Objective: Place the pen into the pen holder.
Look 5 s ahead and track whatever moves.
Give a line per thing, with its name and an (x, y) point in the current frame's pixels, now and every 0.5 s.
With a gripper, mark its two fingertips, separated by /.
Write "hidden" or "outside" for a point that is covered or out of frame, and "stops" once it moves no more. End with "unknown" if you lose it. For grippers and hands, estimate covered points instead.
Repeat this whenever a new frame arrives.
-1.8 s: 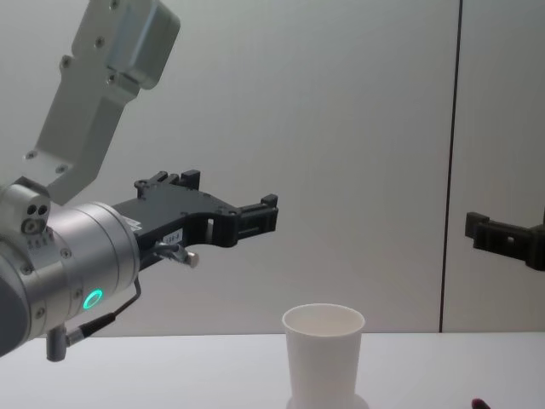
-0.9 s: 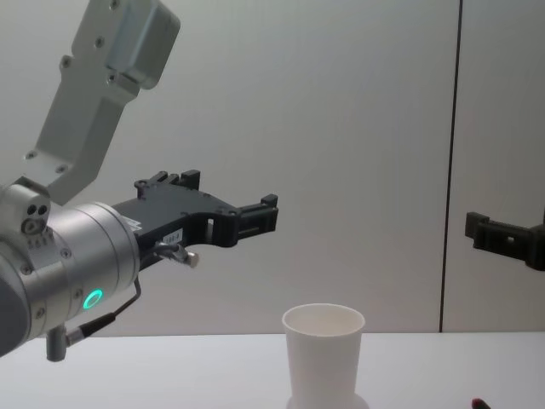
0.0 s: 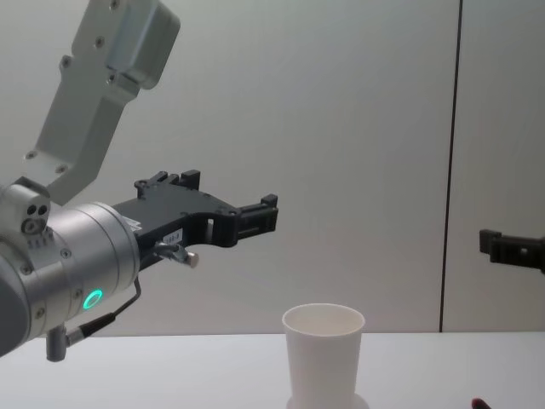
right gripper: (486, 240)/(543, 235) (487, 271)/(543, 267) (489, 302)/(543, 300) (485, 330)/(543, 329) (476, 352)/(543, 353) (471, 368)/(540, 369) (466, 378)/(532, 380) (460, 388)/(520, 390) (459, 395)/(508, 396) (468, 395)/(497, 395) (475, 395)/(489, 395)

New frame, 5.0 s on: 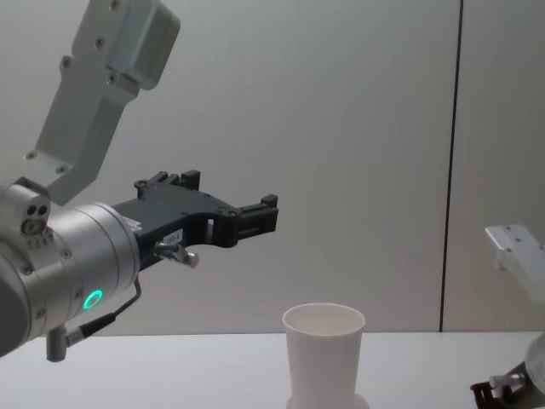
black marker with red ends: (482, 405) (492, 402) (497, 379) (488, 330) (458, 274) (414, 225) (361, 207) (341, 214) (324, 220) (326, 225) (325, 231)
right gripper: (475, 395)/(489, 395) (470, 376)/(485, 374) (463, 337)/(478, 335) (452, 283)/(466, 280) (428, 227)/(444, 223) (392, 177)/(410, 171) (342, 158)/(361, 152) (322, 166)/(340, 160) (306, 173)/(324, 166) (307, 178)/(324, 170) (306, 184)/(324, 176)

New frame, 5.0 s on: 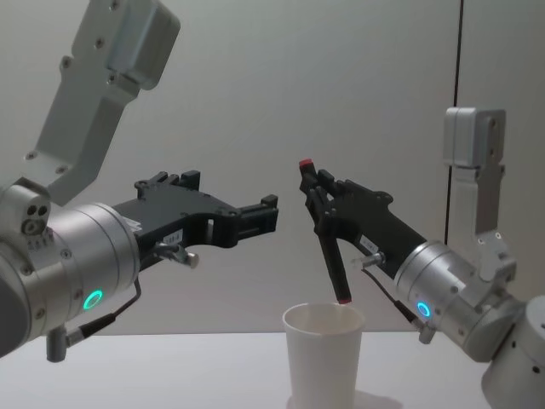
black marker with red ends: (325, 231) (326, 234) (326, 246) (305, 323) (310, 343) stops
right gripper: (306, 184)/(324, 176) (307, 187)/(325, 179) (307, 190)/(326, 182) (298, 192)/(329, 185) (286, 199)/(340, 187) (299, 202)/(354, 190) (327, 202)/(381, 192) (356, 200)/(408, 192) (379, 202)/(431, 192) (403, 206)/(456, 194) (434, 212)/(488, 200)

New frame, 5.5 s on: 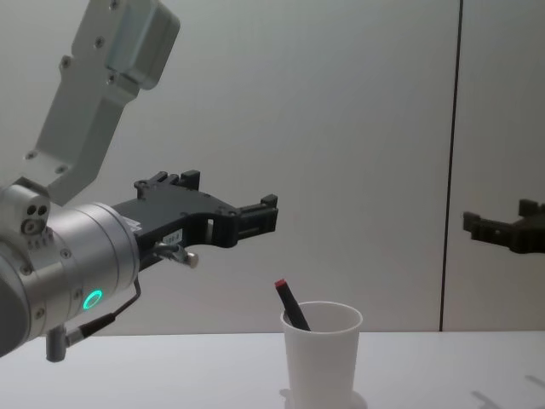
left gripper: (192, 177)/(271, 203) (192, 177)/(271, 203) (192, 177)/(270, 203) (189, 179)/(268, 204) (184, 185)/(263, 209) (169, 214)/(248, 232) (158, 251)/(238, 265) (150, 301)/(227, 311) (137, 325)/(215, 334) outside outside
right gripper: (470, 221)/(526, 208) (498, 231)/(537, 218) (522, 240)/(543, 227) (527, 242)/(543, 230) (532, 244)/(543, 232) stops

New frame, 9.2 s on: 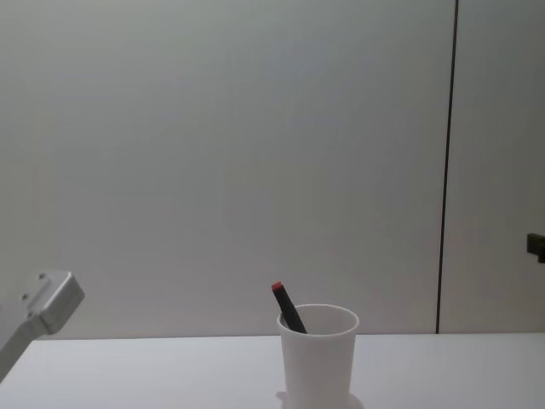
black and silver pen: hidden hidden (92, 343) (128, 297) (174, 239) (219, 197) (265, 173) (309, 164) (349, 162) (386, 162) (427, 172)
left gripper: outside outside (58, 368)/(72, 374) (92, 321)/(106, 328) (135, 263)/(149, 271) (177, 221)/(192, 231) (221, 202)/(237, 211) (263, 193)/(278, 202) (302, 190)/(316, 200) (336, 190)/(349, 201) (370, 204)/(383, 215)

